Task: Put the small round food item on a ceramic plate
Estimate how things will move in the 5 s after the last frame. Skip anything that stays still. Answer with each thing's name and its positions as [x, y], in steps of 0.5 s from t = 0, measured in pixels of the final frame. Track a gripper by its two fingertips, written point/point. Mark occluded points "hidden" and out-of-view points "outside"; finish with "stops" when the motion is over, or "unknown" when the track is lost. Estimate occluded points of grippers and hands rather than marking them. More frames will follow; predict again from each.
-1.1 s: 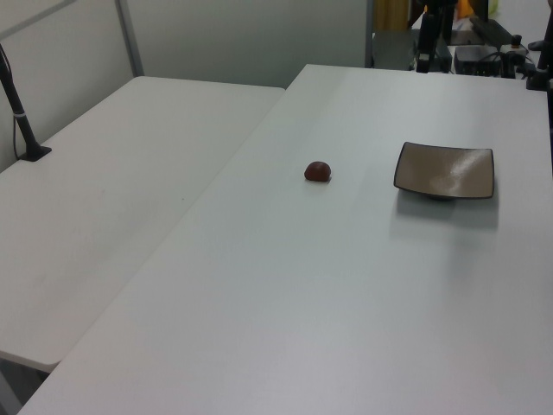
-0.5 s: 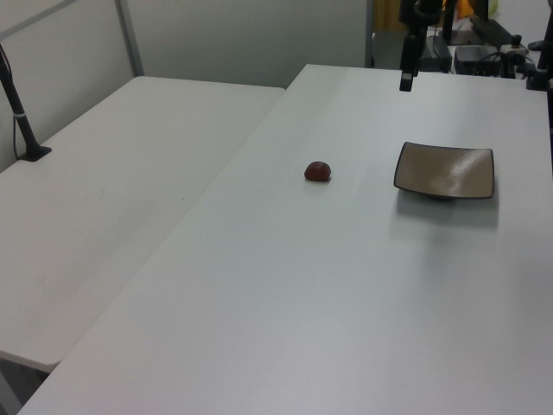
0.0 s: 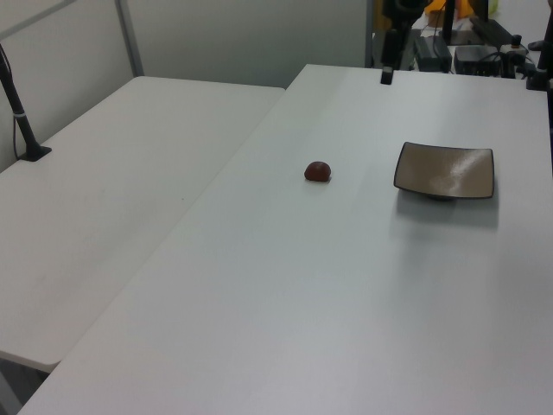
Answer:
small round brown food item: [318, 172] [318, 172] [318, 172] [318, 172] [318, 172] [318, 172] [318, 172] [317, 172] [316, 172] [322, 149] [362, 107]
gripper: [392, 71]/[384, 84] [365, 76]/[355, 89] [341, 91]/[329, 104] [329, 113]/[316, 126] [326, 131]/[313, 147] [326, 147]/[313, 164] [323, 157]/[312, 175] [320, 167]/[312, 181] [317, 174]/[313, 180] [318, 154]/[315, 160] [358, 101]/[355, 107]

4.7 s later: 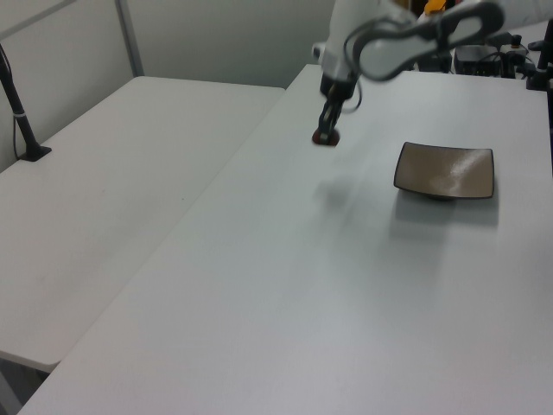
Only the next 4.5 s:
small round brown food item: [326, 137] [381, 91] [427, 112] [443, 140] [438, 160] [439, 169] [442, 177] stops
gripper: [327, 137]/[324, 143] [381, 92]/[379, 98] [427, 112]/[428, 118] [442, 144]/[443, 150] [438, 164]/[438, 170] [438, 175]/[438, 181] [440, 176]/[440, 184] [439, 157]/[438, 175] [418, 96]/[413, 112] [407, 66]/[395, 77]

